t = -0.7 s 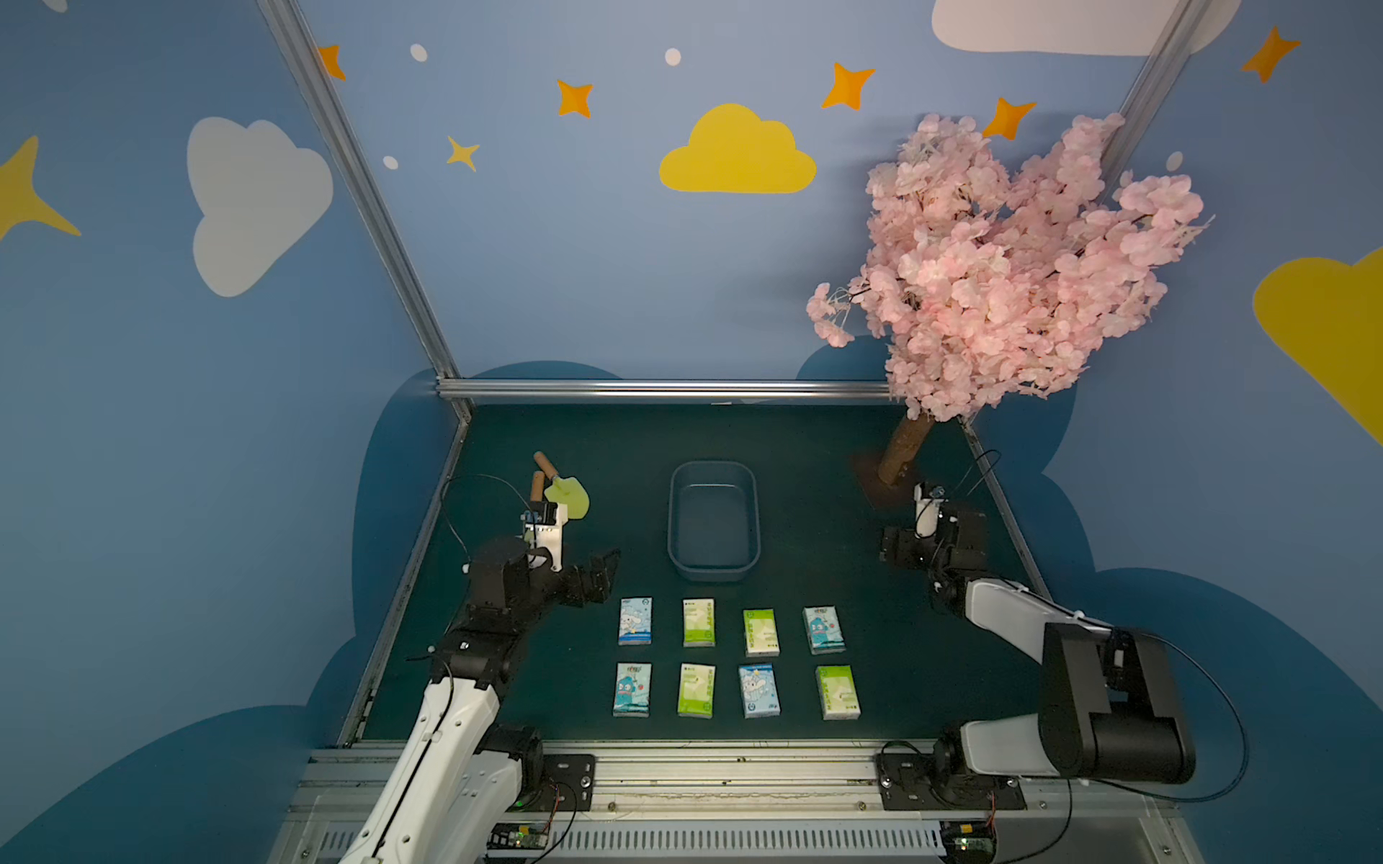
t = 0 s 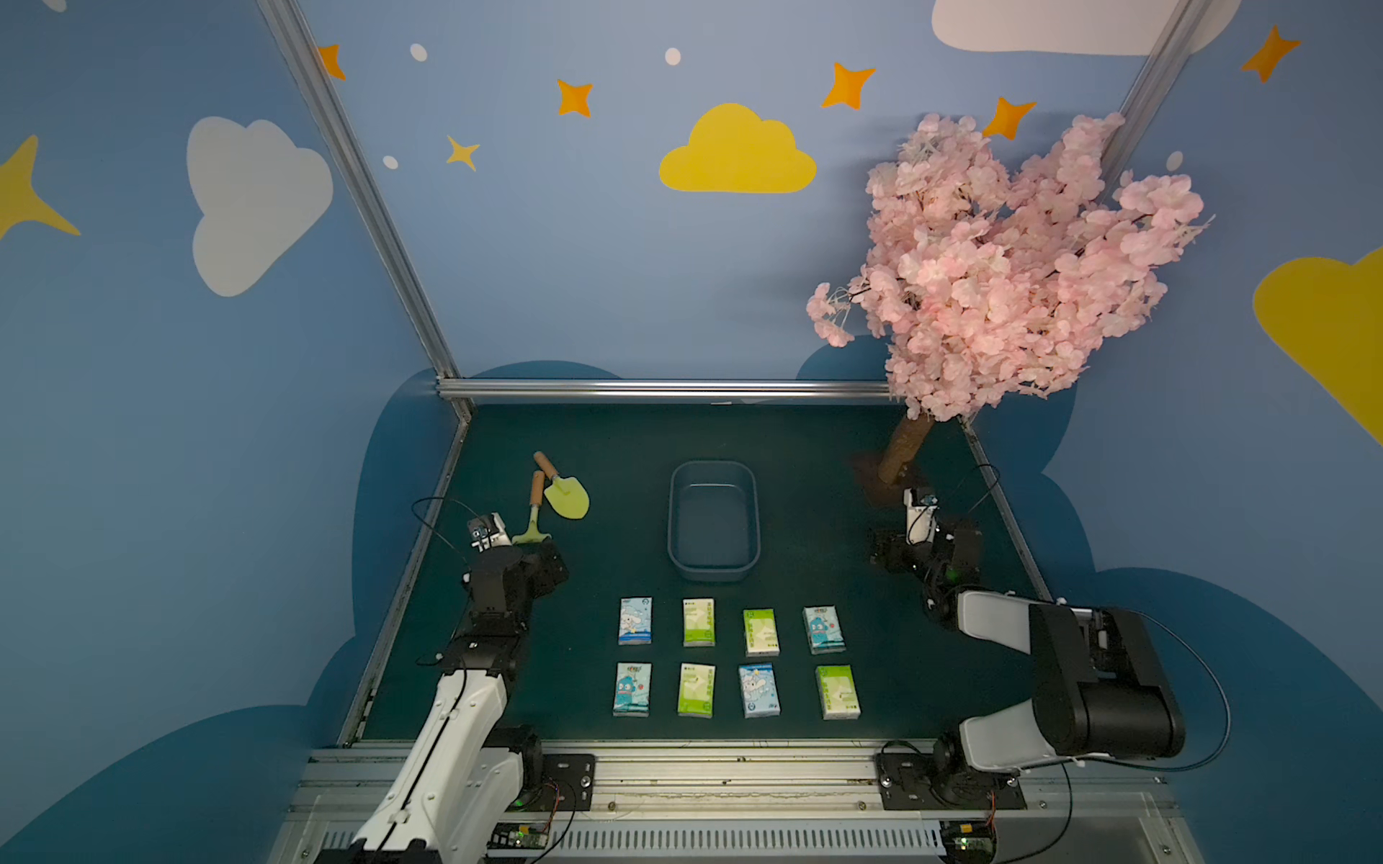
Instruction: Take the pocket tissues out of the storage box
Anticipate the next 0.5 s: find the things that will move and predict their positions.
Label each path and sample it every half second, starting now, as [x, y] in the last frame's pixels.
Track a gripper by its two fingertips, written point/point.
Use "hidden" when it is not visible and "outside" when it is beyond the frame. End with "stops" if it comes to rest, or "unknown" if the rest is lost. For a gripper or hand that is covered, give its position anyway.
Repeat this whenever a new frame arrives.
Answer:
left gripper: [497, 516]/[482, 518] [527, 499]/[514, 499]

